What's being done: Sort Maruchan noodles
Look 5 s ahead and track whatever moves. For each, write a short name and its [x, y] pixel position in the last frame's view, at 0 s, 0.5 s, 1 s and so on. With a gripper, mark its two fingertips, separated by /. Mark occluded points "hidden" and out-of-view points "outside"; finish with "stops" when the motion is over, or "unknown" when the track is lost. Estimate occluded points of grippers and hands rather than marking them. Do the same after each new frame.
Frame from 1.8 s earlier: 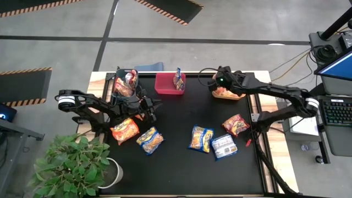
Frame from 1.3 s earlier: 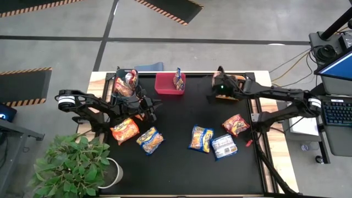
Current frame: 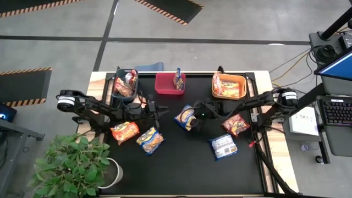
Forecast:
blue and yellow noodle packet: [187, 118] [188, 117] [189, 117] [189, 116] [189, 116] [189, 116] [188, 116] [188, 116] [188, 114] [189, 109] [190, 109]
left gripper: [168, 107]/[169, 111] [174, 112]/[174, 116] [180, 117]/[179, 121] [181, 118]/[180, 122] [180, 118]/[180, 122] [180, 118]/[179, 122] [180, 118]/[179, 122] [180, 118]/[179, 122] [179, 117]/[179, 122] [178, 114]/[178, 119] [179, 108]/[179, 114]
right gripper: [192, 116]/[193, 118] [193, 114]/[195, 117] [194, 113]/[197, 116] [195, 110]/[197, 114] [195, 108]/[198, 113] [194, 107]/[197, 112] [193, 108]/[195, 112] [191, 110]/[193, 113] [191, 110]/[192, 112] [192, 107]/[193, 109] [192, 107]/[193, 109]

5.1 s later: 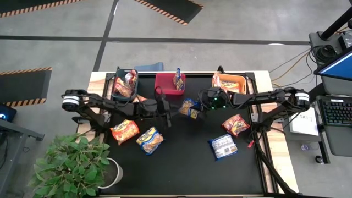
blue and yellow noodle packet: [190, 108] [190, 109] [190, 109] [190, 110] [189, 110] [185, 103] [172, 79] [170, 67] [173, 70] [173, 75] [175, 79]
left gripper: [179, 107]/[179, 113] [182, 104]/[183, 112] [185, 102]/[187, 111] [186, 103]/[188, 110] [187, 104]/[188, 108] [183, 98]/[183, 99] [170, 76]/[171, 77] [168, 67]/[170, 68] [172, 70]/[174, 71] [173, 75]/[175, 76] [171, 78]/[177, 82]
right gripper: [192, 107]/[193, 109] [192, 107]/[193, 109] [192, 108]/[194, 110] [193, 105]/[193, 109] [193, 102]/[193, 109] [197, 94]/[196, 103] [201, 88]/[199, 99] stops

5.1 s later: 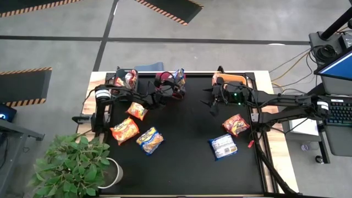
dark red noodle packet: [236, 125] [236, 125] [236, 125] [236, 125] [236, 125] [236, 125] [224, 124] [210, 123] [195, 123] [188, 123] [186, 124]
left gripper: [171, 79]/[178, 83] [169, 79]/[180, 84] [168, 82]/[178, 90] [177, 107]/[175, 116] [177, 113]/[172, 122] [176, 113]/[172, 122] [175, 113]/[171, 122] [173, 113]/[169, 122] [171, 113]/[168, 122] [173, 116]/[169, 125] [178, 118]/[173, 127]
right gripper: [202, 90]/[200, 100] [202, 89]/[200, 100] [202, 89]/[200, 100] [204, 101]/[202, 110] [215, 116]/[217, 123] [226, 125]/[229, 131] [219, 125]/[221, 130] [206, 123]/[208, 127] [194, 122]/[195, 124] [190, 121]/[191, 124] [190, 122]/[191, 124]

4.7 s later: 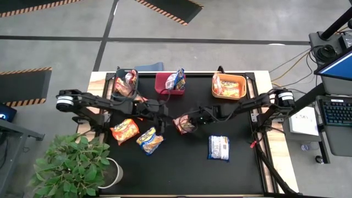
dark red noodle packet: [185, 124] [187, 124] [188, 124] [189, 125] [184, 120] [173, 109] [162, 98] [143, 86] [125, 75] [117, 71] [118, 72]
left gripper: [174, 118]/[169, 126] [180, 119]/[175, 127] [182, 121]/[179, 127] [183, 123]/[182, 127] [180, 120]/[179, 122] [170, 109]/[170, 111] [160, 99]/[161, 101] [143, 88]/[144, 89] [125, 77]/[127, 77] [118, 72]/[120, 72] [118, 73]/[122, 72]
right gripper: [189, 121]/[190, 123] [191, 122]/[192, 125] [192, 123]/[193, 125] [192, 122]/[193, 125] [193, 118]/[194, 121] [194, 108]/[195, 111] [196, 99]/[197, 101] [198, 89]/[198, 91] [199, 84]/[199, 86] stops

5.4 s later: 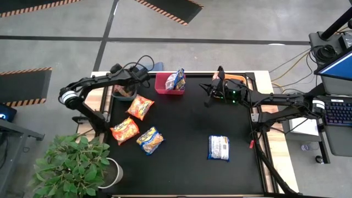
orange noodle packet: [140, 108] [140, 108] [140, 108] [140, 108] [141, 108] [148, 110] [162, 114] [171, 117] [180, 122] stops
left gripper: [119, 76]/[126, 73] [121, 78]/[131, 73] [147, 83]/[157, 87] [154, 104]/[150, 112] [151, 106]/[147, 114] [153, 110]/[151, 114] [161, 114]/[159, 116] [168, 116]/[167, 118] [175, 120]/[174, 123] [177, 122]/[176, 124] [177, 123]/[176, 125]
right gripper: [199, 84]/[199, 85] [199, 84]/[199, 85] [199, 84]/[199, 85] [199, 84]/[199, 85] [199, 84]/[199, 85] [199, 84]/[199, 85] [199, 84]/[199, 86] [200, 86]/[200, 88] [200, 105]/[200, 107] [197, 115]/[198, 118] [192, 116]/[195, 121]

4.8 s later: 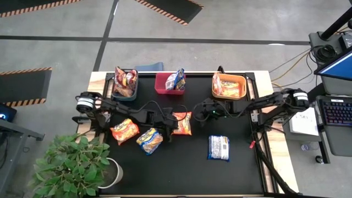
left gripper: [177, 122]/[177, 124] [176, 125]/[175, 127] [175, 125]/[174, 128] [175, 125]/[174, 128] [173, 123]/[172, 128] [171, 117]/[171, 123] [172, 116]/[172, 120] [178, 126]/[177, 129] [179, 129]/[179, 131] stops
right gripper: [195, 116]/[197, 120] [188, 115]/[192, 122] [183, 119]/[188, 125] [181, 121]/[185, 124] [181, 121]/[183, 123] [186, 116]/[188, 118] [197, 108]/[198, 110] [197, 116]/[201, 120] [194, 120]/[198, 125] [190, 123]/[195, 129] [185, 124]/[191, 129]

